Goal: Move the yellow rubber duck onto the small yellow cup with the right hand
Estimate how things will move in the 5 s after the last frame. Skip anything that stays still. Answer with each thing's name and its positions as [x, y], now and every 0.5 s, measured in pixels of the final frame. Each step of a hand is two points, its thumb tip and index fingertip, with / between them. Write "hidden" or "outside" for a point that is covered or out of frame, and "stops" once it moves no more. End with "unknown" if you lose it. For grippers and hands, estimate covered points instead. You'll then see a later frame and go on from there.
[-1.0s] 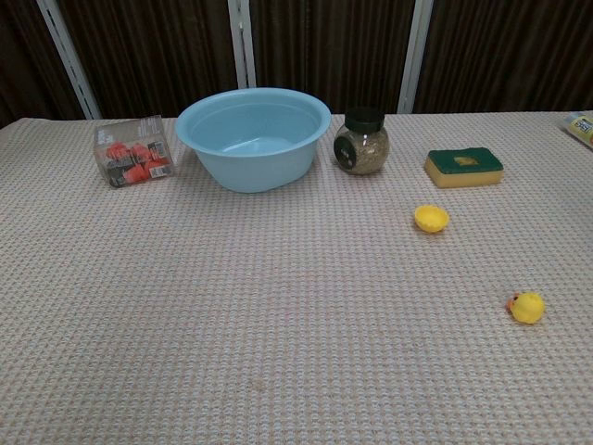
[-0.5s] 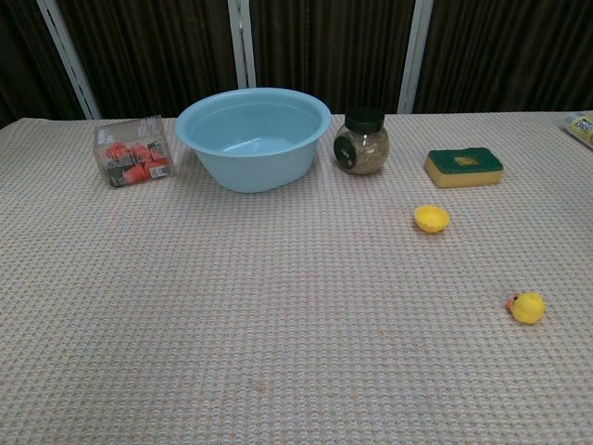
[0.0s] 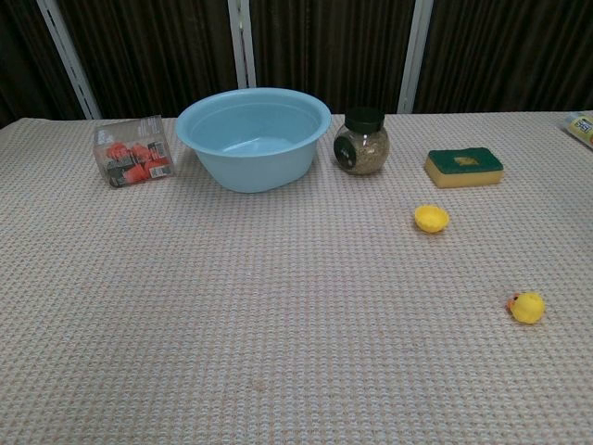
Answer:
yellow rubber duck: [526, 308] [526, 308] [526, 308] [526, 308] [526, 308] [526, 308] [526, 308] [529, 308] [519, 294] [489, 271] [446, 257]
right hand: outside outside [577, 291]/[546, 193] [549, 325]/[514, 241] [538, 326]/[511, 258] [527, 329]/[510, 276] [522, 330]/[515, 288] [524, 328]/[524, 291] [515, 313]/[516, 278] [485, 290]/[487, 255] [443, 275]/[443, 243]

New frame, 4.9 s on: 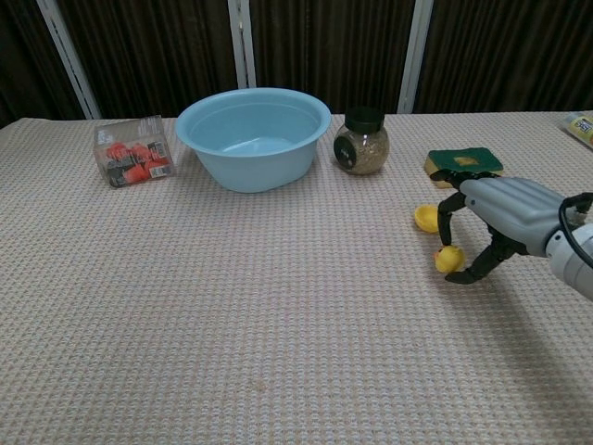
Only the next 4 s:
yellow rubber duck: [449, 260] [433, 248] [447, 229] [447, 216] [438, 216] [431, 217] [428, 212] [428, 209] [428, 206]
right hand: [446, 277]/[447, 245] [430, 265]/[431, 234] [443, 246]/[445, 215] [443, 232]/[445, 202] [433, 233]/[435, 203] [426, 234]/[427, 206] [424, 227]/[425, 199] [425, 223]/[424, 196] [425, 219]/[410, 177]

